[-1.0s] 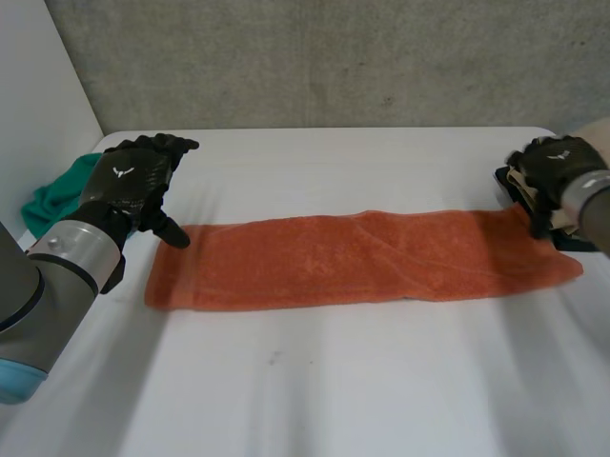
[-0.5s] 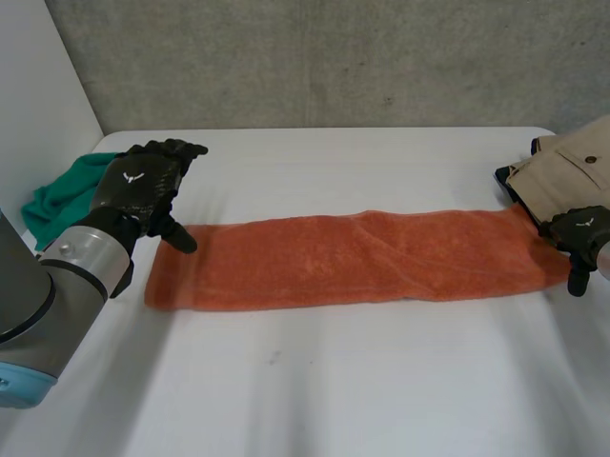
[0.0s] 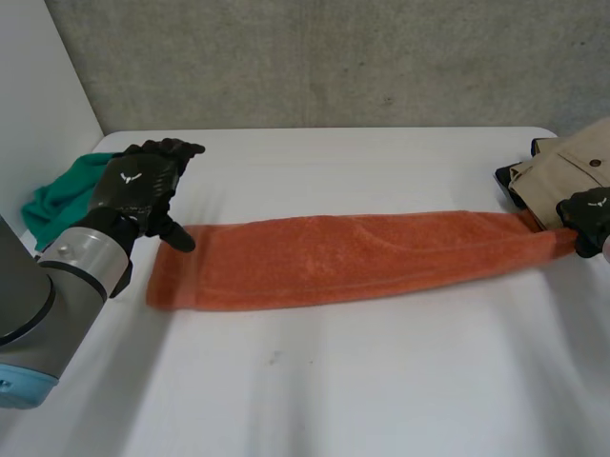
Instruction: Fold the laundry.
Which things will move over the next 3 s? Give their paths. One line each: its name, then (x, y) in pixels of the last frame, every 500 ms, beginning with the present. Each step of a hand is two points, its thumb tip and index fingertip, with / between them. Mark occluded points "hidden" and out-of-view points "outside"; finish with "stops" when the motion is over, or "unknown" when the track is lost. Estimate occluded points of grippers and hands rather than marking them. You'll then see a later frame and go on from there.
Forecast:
orange towel: (349, 257) (309, 254) (263, 265) (263, 265) (263, 265) (259, 263) (256, 261)
left hand: (191, 248)/(203, 149) (127, 224)/(125, 119) (117, 234)/(112, 137) (204, 330)/(228, 261) (190, 319)/(210, 265) (173, 297)/(189, 255) (160, 280)/(173, 248)
right hand: (581, 251)/(565, 226) (375, 194)/(340, 159) (233, 260)/(171, 192) (374, 317)/(345, 240) (377, 327)/(352, 247) (360, 320)/(340, 248) (346, 314)/(330, 248)

